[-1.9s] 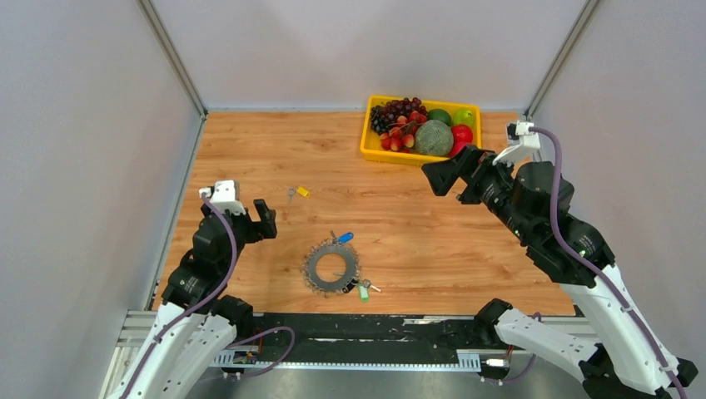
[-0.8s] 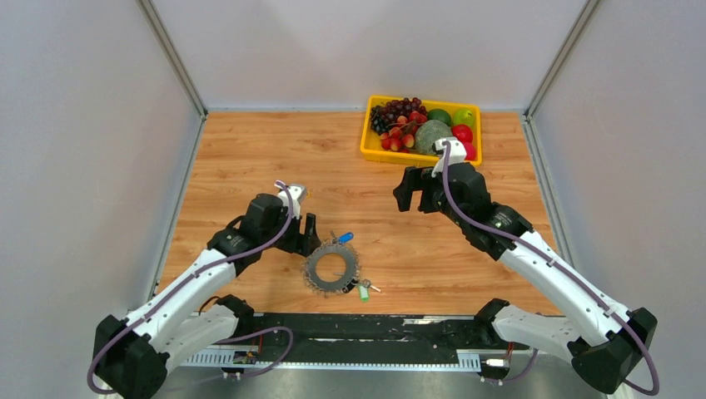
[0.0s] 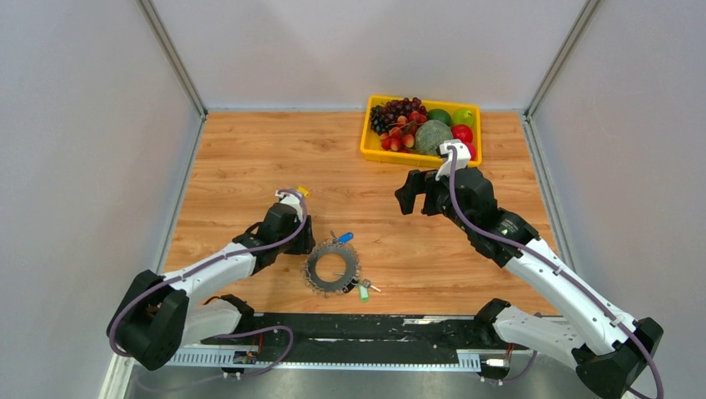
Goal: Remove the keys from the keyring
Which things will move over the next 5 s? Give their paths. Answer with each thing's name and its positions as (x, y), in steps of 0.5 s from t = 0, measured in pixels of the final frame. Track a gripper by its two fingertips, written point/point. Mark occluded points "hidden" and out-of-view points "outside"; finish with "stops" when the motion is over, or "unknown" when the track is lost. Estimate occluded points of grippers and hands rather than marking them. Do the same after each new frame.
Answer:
large metal keyring with tagged keys: (332, 268) (332, 268) (329, 237) (328, 242) (318, 224) (322, 228) (333, 208) (338, 211) (348, 224) (359, 228) (361, 237)
robot's left gripper: (300, 242)/(314, 243) (312, 244)/(316, 244) (320, 221)/(320, 221) (321, 220)/(321, 220) (317, 199)/(317, 199) (322, 204)/(322, 204) (333, 165)/(333, 165) (342, 186)/(342, 186) (353, 196)/(353, 196) (356, 204)/(356, 204) (359, 220)/(359, 220)
robot's right gripper: (397, 192)/(430, 186) (398, 193)/(430, 187) (394, 200)/(425, 192) (369, 235)/(385, 213) (361, 241)/(373, 217) (367, 242)/(378, 217) (367, 236)/(380, 213) (375, 233)/(390, 210) (376, 247)/(383, 227) (371, 257)/(374, 235) (354, 250)/(360, 220)

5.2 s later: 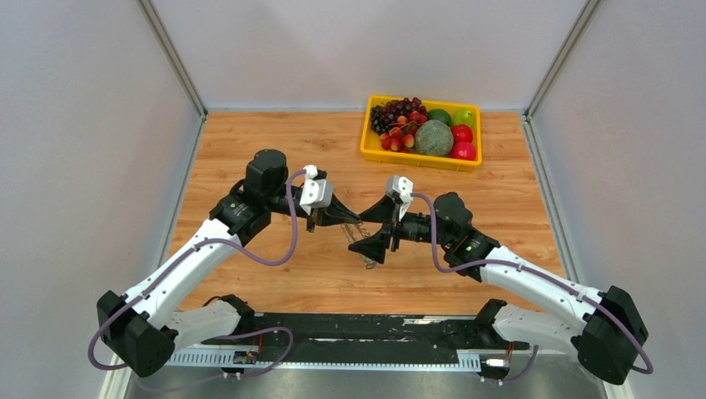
large metal keyring with tagged keys: (361, 240) (356, 232) (392, 198) (387, 136) (356, 154) (336, 173) (344, 188) (351, 206) (356, 226) (354, 224) (363, 190)
robot's left gripper: (359, 221)/(359, 221) (356, 206)/(356, 213) (341, 160)/(357, 194) (349, 172)/(363, 208) (332, 160)/(352, 196) (334, 178)/(335, 179) (335, 186)/(337, 189) (346, 209)/(347, 213) (350, 225)/(350, 229) (351, 201)/(352, 240) (330, 167)/(351, 201)
robot's right gripper: (348, 245)/(356, 217) (349, 232)/(351, 226) (388, 188)/(394, 188) (387, 116)/(390, 121) (359, 141)/(361, 144) (336, 158)/(340, 165) (381, 162)/(414, 148) (376, 225)/(391, 191) (369, 236)/(374, 213) (362, 227)/(362, 225) (382, 193)/(384, 190)

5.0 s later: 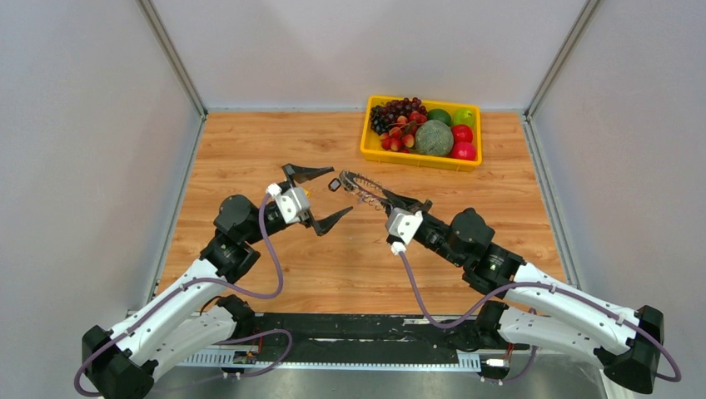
large metal keyring with tagged keys: (363, 191) (364, 176) (356, 161) (353, 158) (350, 163) (356, 174) (366, 215) (363, 210) (370, 206) (374, 205) (339, 196)
robot's left gripper: (333, 169)/(352, 206) (337, 169)/(355, 205) (340, 174)/(355, 213) (341, 176)/(352, 203) (348, 186)/(352, 197) (352, 194)/(352, 194) (357, 195)/(357, 195) (356, 203)/(356, 203) (341, 195)/(341, 195) (341, 196)/(341, 196) (323, 180)/(323, 180)
robot's right gripper: (380, 196)/(382, 193) (382, 182)/(384, 179) (369, 166)/(371, 163) (369, 162)/(371, 160) (365, 167)/(366, 164) (373, 174)/(375, 170) (382, 200)/(407, 166) (385, 194)/(411, 161) (376, 177)/(403, 153) (382, 172)/(412, 155) (398, 163)/(429, 157)

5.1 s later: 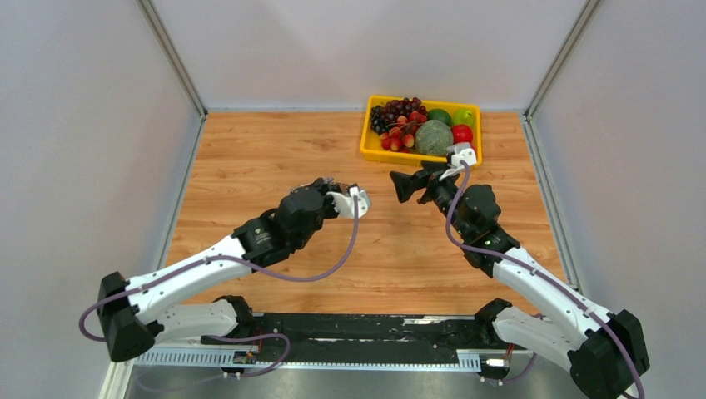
large metal keyring with tagged keys: (331, 194) (350, 201) (354, 215) (354, 219) (356, 224) (353, 232) (349, 228) (352, 222) (355, 222) (351, 225) (349, 230)
robot's left gripper: (323, 181)/(323, 181) (337, 194)/(337, 194) (344, 200)/(344, 200) (346, 203)/(346, 203) (348, 205)/(348, 205) (345, 204)/(345, 204) (339, 199)/(339, 199) stops
robot's right gripper: (391, 172)/(420, 162) (369, 203)/(377, 186) (363, 209)/(366, 197) (362, 209)/(365, 198) (354, 210)/(356, 201) (346, 211)/(347, 208) (346, 205)/(346, 205) (350, 193)/(350, 193) (348, 182)/(349, 181) (351, 196)/(355, 183) (344, 209)/(346, 195)

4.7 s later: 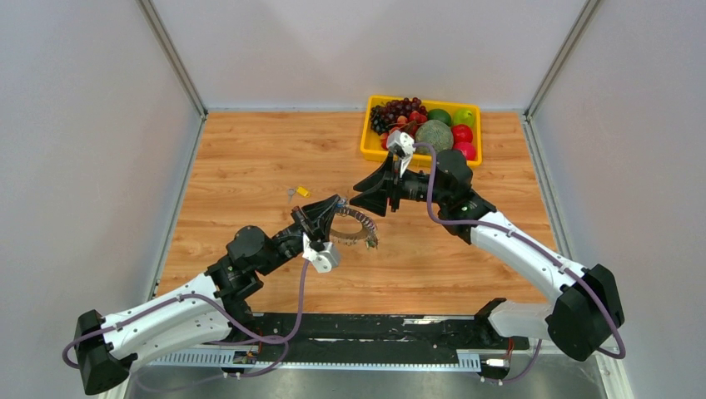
robot's right gripper: (350, 199)/(354, 187) (342, 210)/(345, 196) (341, 213)/(341, 200) (342, 213)/(342, 209) (342, 210)/(342, 210) (346, 199)/(346, 199) (351, 198)/(351, 198) (355, 196)/(355, 196) (350, 207)/(351, 193) (350, 210)/(350, 196) (342, 215)/(342, 208)

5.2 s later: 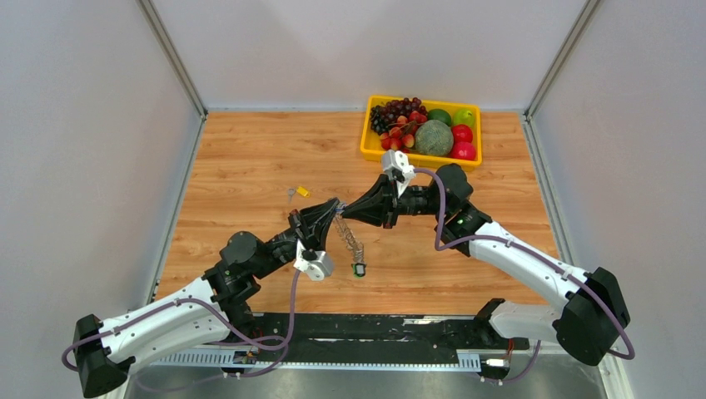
large metal keyring with tagged keys: (349, 237) (343, 231) (354, 224) (362, 225) (358, 225) (349, 226) (344, 227) (341, 222) (346, 228) (344, 230) (340, 230)
robot's right gripper: (342, 212)/(342, 211) (344, 208)/(344, 208) (356, 198)/(356, 198) (358, 196)/(358, 196) (357, 194)/(357, 194) (350, 196)/(350, 196) (343, 207)/(343, 204) (348, 210)/(351, 195) (349, 209)/(352, 196) (351, 198)/(353, 193) (346, 212)/(346, 207)

